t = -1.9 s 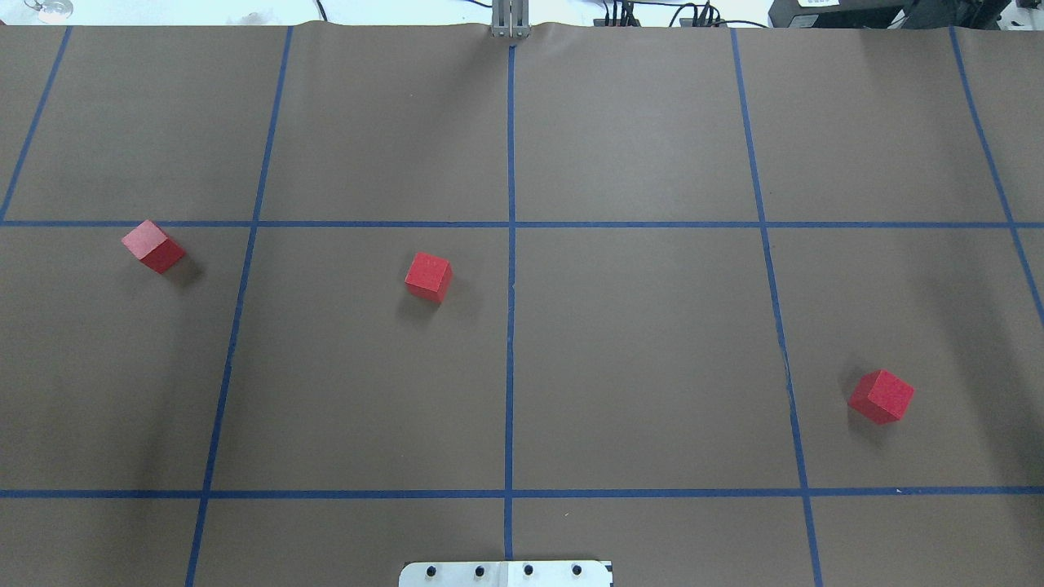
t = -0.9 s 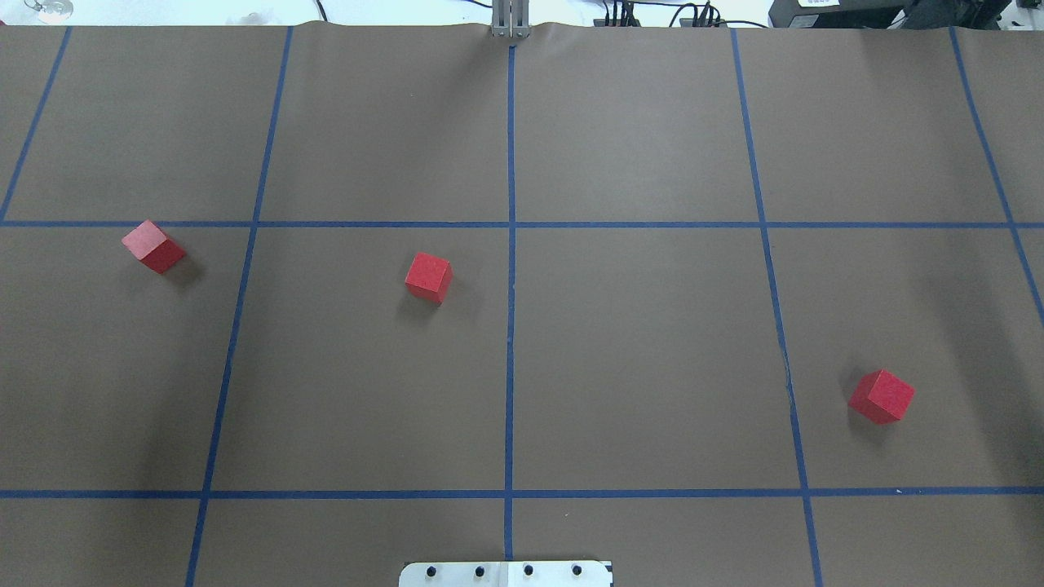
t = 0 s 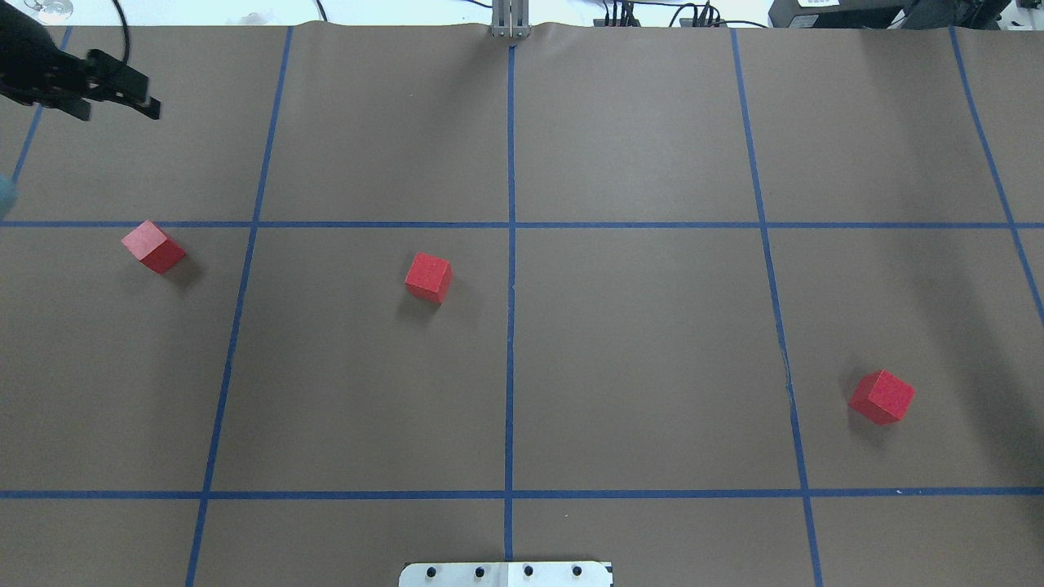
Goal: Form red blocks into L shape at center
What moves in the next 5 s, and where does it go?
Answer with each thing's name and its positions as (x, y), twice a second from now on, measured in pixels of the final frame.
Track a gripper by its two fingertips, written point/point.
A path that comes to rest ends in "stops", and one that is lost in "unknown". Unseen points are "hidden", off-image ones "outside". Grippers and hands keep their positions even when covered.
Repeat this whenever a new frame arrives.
red cube: (427, 277) (427, 277) (427, 277) (427, 277) (428, 277) (430, 277) (443, 260) (487, 244) (503, 258) (508, 269) (507, 272)
robot's left gripper: (93, 114)/(157, 113) (284, 189)/(347, 187) (365, 237)/(424, 240) (394, 252)/(451, 257) (402, 268)/(458, 274) (407, 280)/(458, 285) (430, 263)/(463, 266) (479, 244)/(512, 242) (493, 260)/(527, 258) (496, 270)/(529, 269) (479, 266)/(537, 260)

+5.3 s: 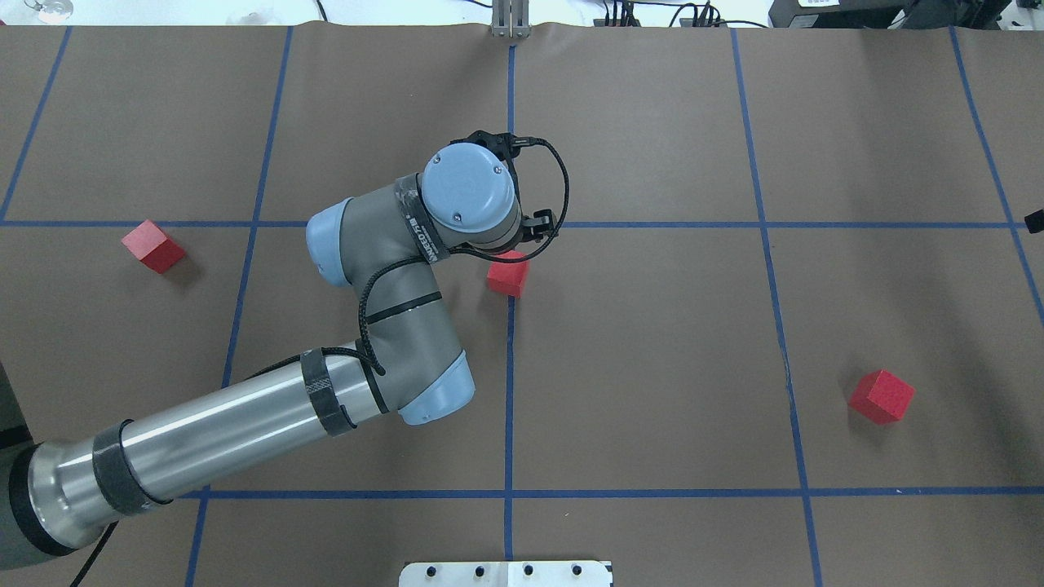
red cube: (881, 396) (881, 396) (881, 396) (881, 396) (881, 396) (880, 396) (877, 395) (863, 375) (846, 349) (732, 303) (579, 304)
robot's left gripper: (476, 244)/(534, 236) (450, 198)/(511, 188) (418, 180)/(480, 169) (406, 183)/(468, 172) (399, 187)/(460, 177) (392, 193)/(453, 183) (392, 197)/(453, 186) (389, 201)/(449, 191) (377, 196)/(438, 187) (264, 171)/(326, 170) (112, 143)/(175, 149)
robot's right gripper: (1033, 225)/outside (908, 270)/(963, 261) (880, 319)/(927, 293) (857, 362)/(896, 327) (851, 382)/(889, 346) (863, 404)/(900, 367) (874, 416)/(909, 381) (878, 411)/(902, 387) (858, 373)/(883, 354) (696, 316)/(730, 304) (559, 319)/(600, 315)

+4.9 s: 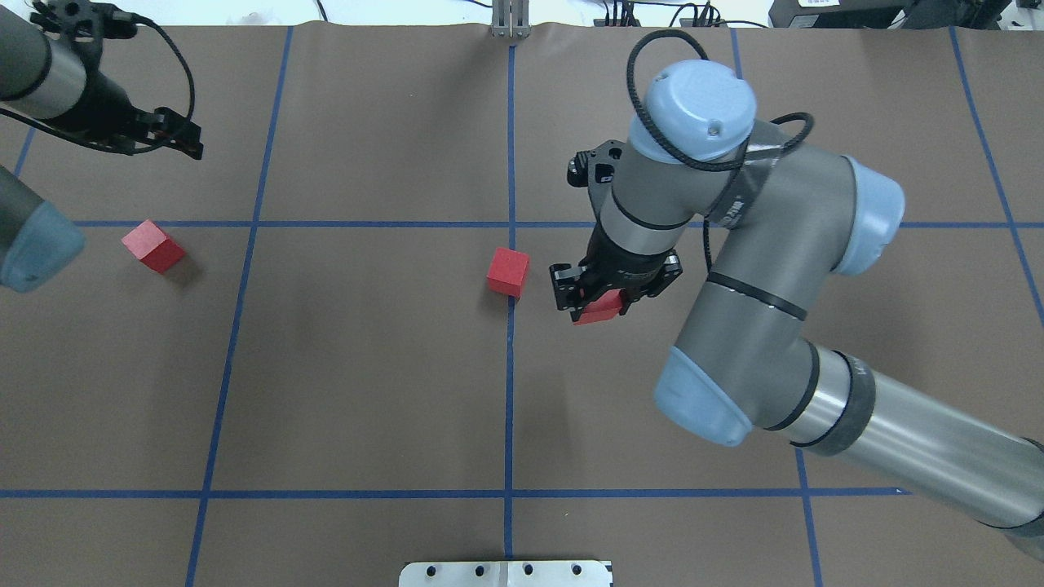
red cube: (507, 272) hidden hidden hidden hidden hidden hidden hidden hidden (512, 245) (512, 245)
red cube: (597, 302) (517, 314) (508, 309) (506, 302) (504, 295) (504, 287) (510, 281) stops
robot's left gripper: (144, 150)/(206, 155) (42, 137)/(106, 146) (25, 144)/(89, 154) (23, 147)/(87, 157) (22, 149)/(86, 158) (22, 149)/(86, 158) (22, 149)/(86, 158) (22, 149)/(86, 158) (28, 156)/(93, 157) (43, 201)/(106, 189) (87, 239)/(145, 213)
robot's right gripper: (582, 314)/(622, 308) (502, 325)/(541, 327) (474, 316)/(510, 322) (486, 311)/(522, 316) (489, 303)/(524, 305) (489, 297)/(524, 298) (498, 290)/(533, 290) (489, 287)/(542, 287) (482, 259)/(542, 261) (499, 217)/(561, 221) (515, 198)/(577, 202)

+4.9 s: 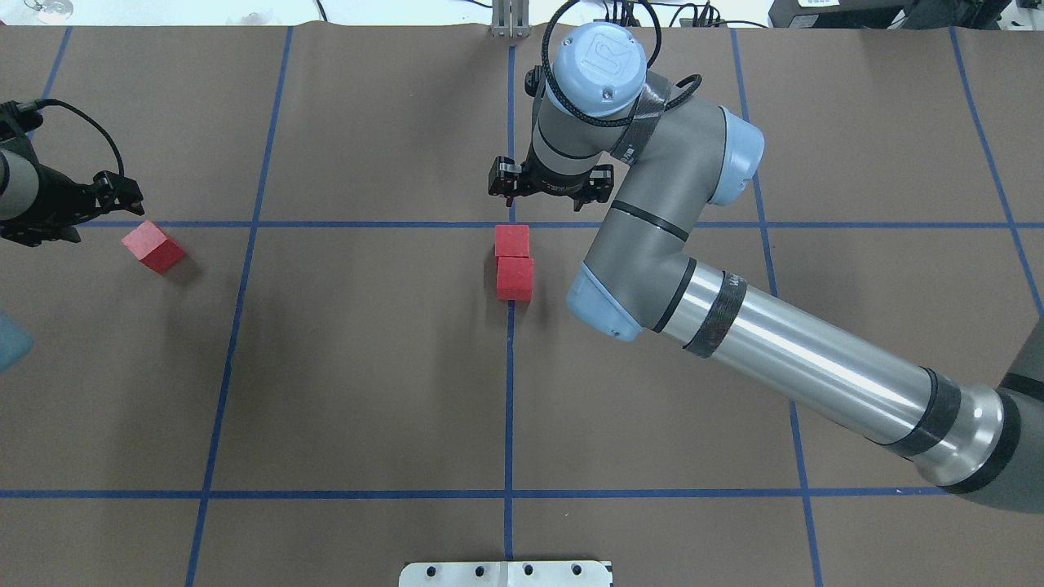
red cube: (153, 246) (153, 246) (153, 246) (153, 246) (155, 248) (172, 235) (256, 183) (370, 184) hidden hidden hidden
robot's left gripper: (78, 233)/(138, 209) (105, 242)/(161, 213) (117, 235)/(172, 206) (116, 243)/(171, 214) (125, 252)/(176, 224) (148, 239)/(179, 222) (234, 190)/(262, 168) (347, 197)/(366, 171) (411, 221)/(421, 193) (432, 238)/(439, 209) (440, 244)/(445, 215)
robot's right gripper: (512, 201)/(574, 205) (520, 195)/(582, 197) (527, 197)/(588, 199) (528, 198)/(590, 200) (530, 198)/(592, 200) (534, 192)/(596, 193) (620, 173)/(680, 166) (691, 170)/(750, 157) (711, 172)/(769, 158) stops

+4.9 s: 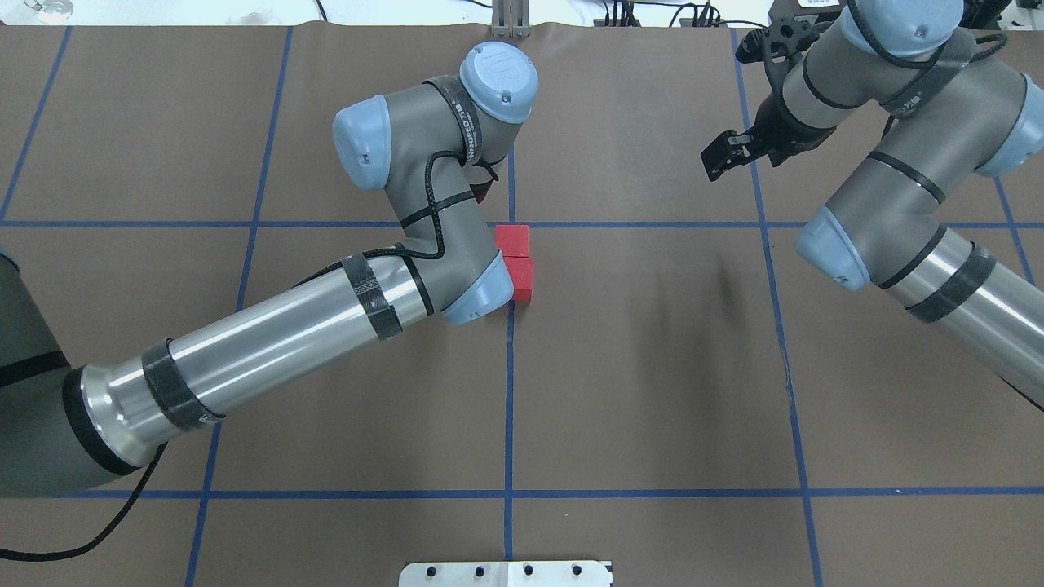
robot's left gripper: (438, 242)/(443, 213) (449, 247)/(454, 217) (457, 252)/(462, 223) (460, 257)/(464, 228) (461, 258)/(465, 229) (462, 262)/(467, 232) (462, 262)/(467, 231) (456, 263)/(467, 214) (405, 228)/(429, 179) (265, 216)/(319, 181) (128, 165)/(204, 153)
robot's right gripper: (713, 174)/(770, 160) (713, 174)/(771, 160) (714, 174)/(771, 160) (714, 174)/(771, 160) (713, 174)/(771, 160) (713, 173)/(771, 159) (716, 171)/(773, 157) (719, 166)/(777, 152) (726, 157)/(785, 144) (745, 164)/(804, 151) (795, 148)/(857, 136)

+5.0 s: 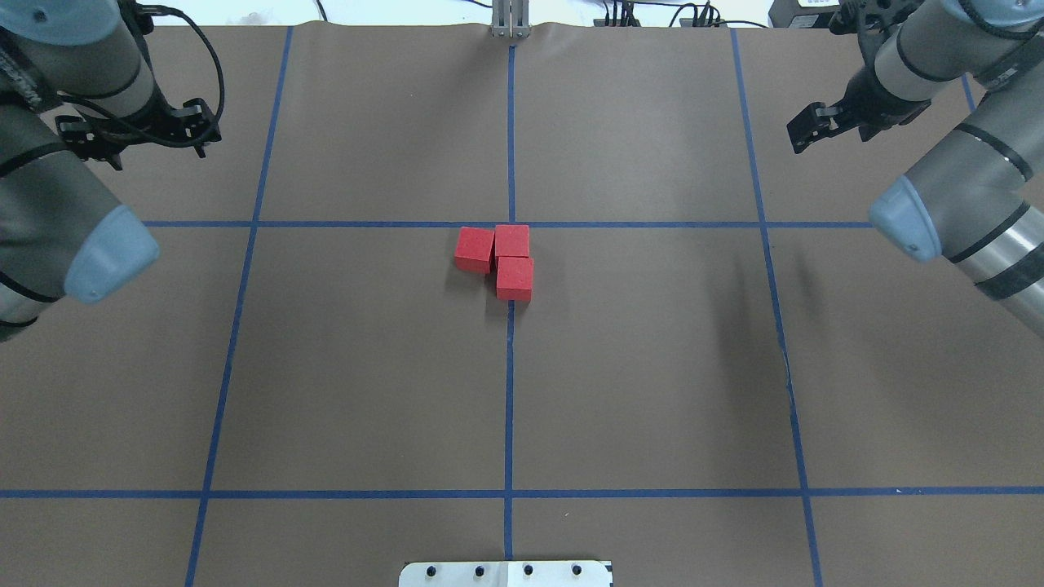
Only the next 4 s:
robot's left gripper: (122, 163)/(199, 153) outside/(63, 135) outside outside outside outside stops
robot's right gripper: (800, 146)/(862, 133) (909, 102)/(978, 84) (1028, 117)/outside outside outside outside stops

